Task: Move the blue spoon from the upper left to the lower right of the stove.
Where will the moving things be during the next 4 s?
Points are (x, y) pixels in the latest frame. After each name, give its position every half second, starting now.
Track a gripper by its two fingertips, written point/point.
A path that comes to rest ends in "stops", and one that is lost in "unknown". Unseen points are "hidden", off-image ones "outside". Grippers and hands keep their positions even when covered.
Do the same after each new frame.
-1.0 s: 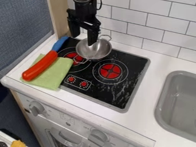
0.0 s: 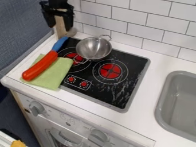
blue-handled spoon: (64, 40) (64, 40) (64, 40) (62, 30) (61, 20) (94, 36) (122, 69) (119, 82) (116, 85)
black robot gripper: (52, 26)/(68, 30) (46, 36)/(64, 40) (48, 47)/(64, 51) (48, 38)/(62, 40) (49, 29)/(59, 30) (78, 44)/(89, 49) (104, 80)/(118, 85) (103, 92)/(117, 97) (98, 96)/(116, 102)

